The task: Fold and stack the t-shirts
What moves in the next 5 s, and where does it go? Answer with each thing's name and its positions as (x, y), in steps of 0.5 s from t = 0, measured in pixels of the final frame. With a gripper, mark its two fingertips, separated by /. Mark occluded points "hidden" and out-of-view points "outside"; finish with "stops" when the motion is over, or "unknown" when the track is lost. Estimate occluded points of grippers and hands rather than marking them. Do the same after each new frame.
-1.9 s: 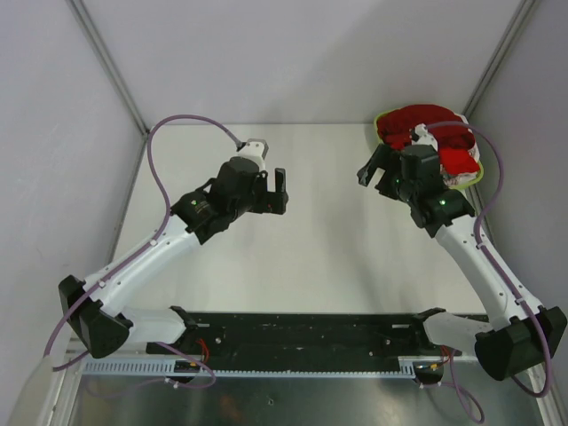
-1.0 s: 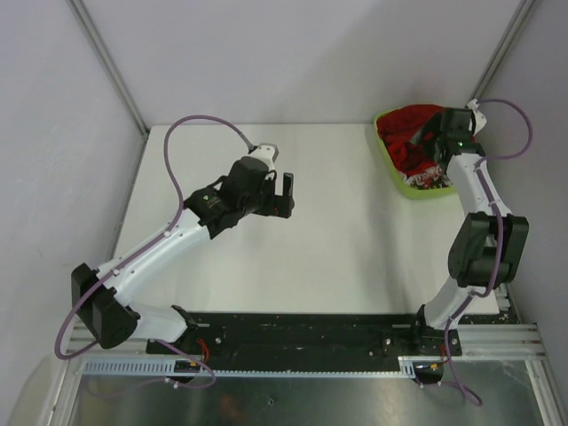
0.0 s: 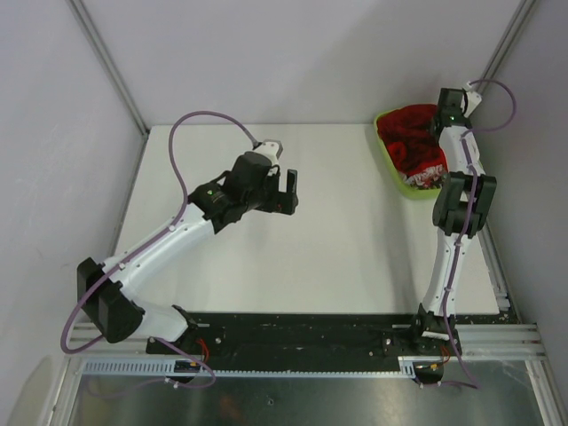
dark red t-shirt: (422, 133) (422, 134) (429, 116) (359, 100) (322, 185) (333, 210) (335, 212) (335, 212) (335, 211) (335, 211) (333, 203)
robot's left gripper: (266, 195)/(296, 201) (264, 194)/(294, 199) (260, 192)/(290, 196) (247, 186)/(278, 188) (234, 197)/(266, 198) (244, 224)/(271, 224) (249, 234)/(272, 232) (254, 236)/(273, 234) (297, 253)/(313, 253) (311, 254)/(323, 254) (308, 239)/(308, 239)
robot's right gripper: (438, 133)/(439, 133) (455, 109)/(455, 109) (466, 51)/(466, 51) (390, 24)/(390, 24) (373, 102)/(375, 103) (348, 178)/(373, 187) (302, 232)/(321, 232) (316, 229)/(316, 229) (355, 179)/(355, 179) (363, 184)/(363, 184) (367, 174)/(367, 174)

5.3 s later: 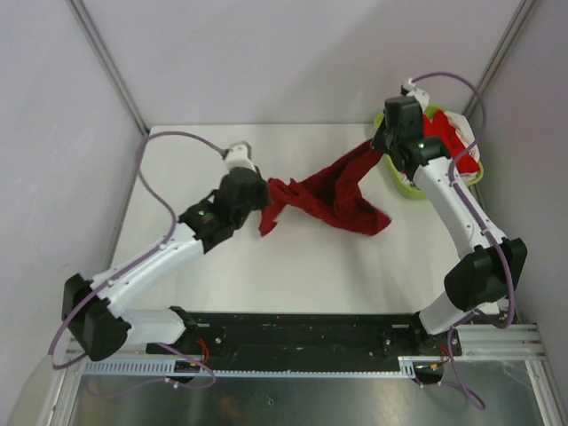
dark red t-shirt: (329, 193) (317, 169) (306, 174) (295, 195) (291, 201) (291, 201) (291, 201) (289, 200) (286, 199) stops
robot's left gripper: (267, 187)/(267, 187) (210, 133)/(210, 133) (194, 160)/(194, 160) (196, 182)/(221, 173) (225, 231)/(240, 227) (223, 259)/(236, 254) (217, 261)/(228, 254) (223, 254)/(225, 253) (204, 235)/(204, 235) (198, 234)/(198, 234) (199, 235)/(199, 235)
robot's right gripper: (380, 140)/(380, 140) (409, 96)/(409, 96) (410, 90)/(410, 90) (362, 124)/(375, 129) (371, 131)/(393, 140) (364, 169)/(387, 177) (359, 184)/(382, 191) (363, 188)/(385, 195) (372, 201)/(385, 205) (373, 211)/(383, 215) (375, 205)/(384, 210)

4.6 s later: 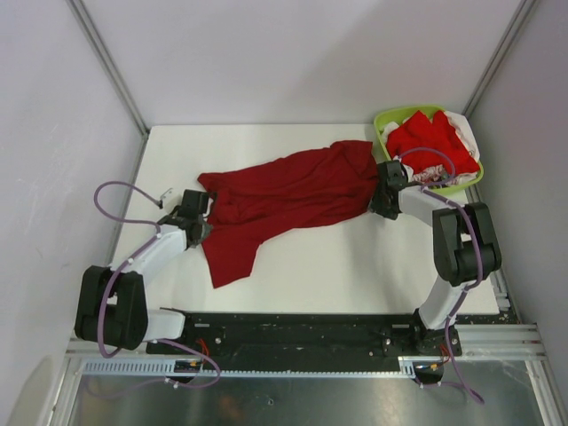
dark red t-shirt: (283, 199) (283, 199) (283, 199) (283, 199) (285, 191) (287, 199) (288, 155) (275, 125) (279, 166) (275, 192) (271, 183)
robot's left gripper: (198, 234)/(198, 234) (199, 236)/(199, 236) (199, 236)/(199, 236) (198, 234)/(198, 234) (182, 215)/(182, 215) (165, 184)/(165, 184) (199, 85)/(199, 85) (146, 48)/(146, 48) (182, 205)/(182, 205) (138, 178)/(138, 178) (151, 112)/(151, 112)
robot's right gripper: (373, 211)/(383, 215) (374, 205)/(384, 209) (375, 205)/(378, 206) (381, 204)/(381, 204) (411, 175)/(411, 175) (423, 156)/(423, 156) (393, 89)/(393, 89) (424, 55)/(424, 55) (392, 200)/(392, 200) (427, 156)/(427, 156) (420, 111)/(420, 111)

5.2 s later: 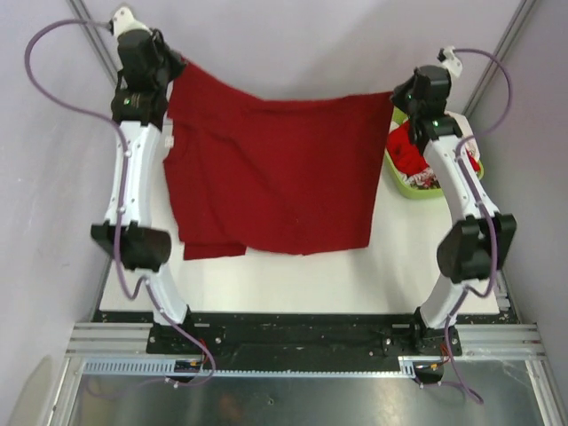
dark red t-shirt: (271, 169) (271, 69) (267, 164) (265, 193) (264, 197) (263, 200) (263, 196) (263, 188) (262, 183) stops
robot's left gripper: (174, 53)/(174, 53) (135, 19)/(135, 19) (183, 213)/(183, 213) (180, 238)/(180, 238) (171, 248)/(171, 248) (171, 242)/(171, 242) (177, 222)/(177, 222) (180, 210)/(180, 210) (180, 201)/(180, 201) (177, 198)/(177, 198) (176, 194)/(176, 194)
robot's right gripper: (399, 88)/(399, 88) (430, 31)/(430, 31) (380, 191)/(380, 191) (377, 227)/(377, 227) (380, 237)/(380, 237) (378, 233)/(378, 233) (370, 208)/(370, 208) (372, 200)/(372, 200) (371, 192)/(371, 192) (372, 190)/(372, 190) (370, 188)/(370, 188)

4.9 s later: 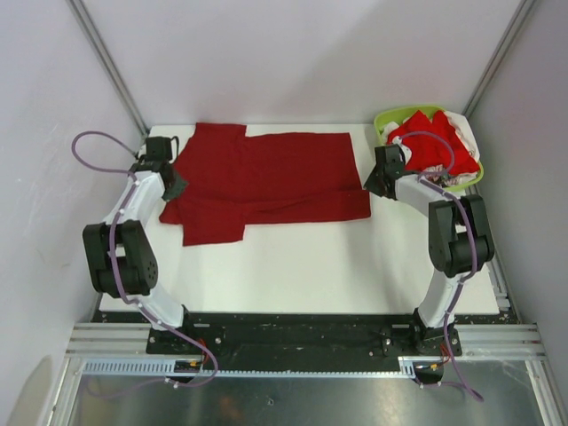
robot's left gripper: (176, 195)/(176, 195) (173, 194)/(173, 194) (174, 197)/(174, 197) (162, 199)/(179, 186) (177, 246)/(183, 240) (178, 243)/(184, 237) (179, 243)/(184, 239) (182, 247)/(184, 244) (183, 237)/(183, 237) (180, 210)/(181, 209) (198, 240)/(202, 236)
robot's right gripper: (371, 188)/(371, 188) (368, 183)/(368, 183) (365, 182)/(365, 182) (349, 169)/(367, 176) (276, 208)/(288, 208) (250, 235)/(260, 234) (238, 229)/(248, 229) (233, 230)/(241, 229) (239, 226)/(239, 226) (238, 202)/(238, 202) (237, 212)/(237, 212)

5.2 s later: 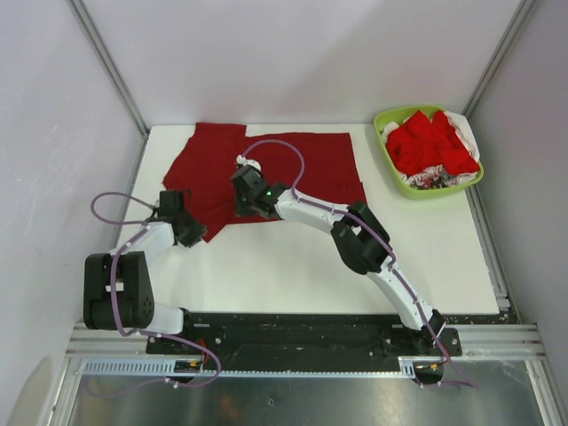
robot's left gripper: (200, 238)/(204, 234) (205, 237)/(205, 237) (200, 216)/(200, 216) (199, 196)/(199, 196) (200, 180)/(200, 180) (204, 176)/(204, 176) (194, 172)/(200, 167) (201, 198)/(202, 196) (196, 203)/(197, 202) (185, 211)/(185, 211) (173, 227)/(173, 227)
robot's right gripper: (237, 212)/(237, 212) (238, 211)/(238, 211) (238, 203)/(238, 203) (241, 192)/(241, 192) (241, 181)/(241, 181) (242, 181)/(242, 181) (243, 179)/(252, 178) (280, 184)/(288, 185) (324, 189)/(332, 191) (340, 196)/(348, 198) (343, 198)/(350, 200)

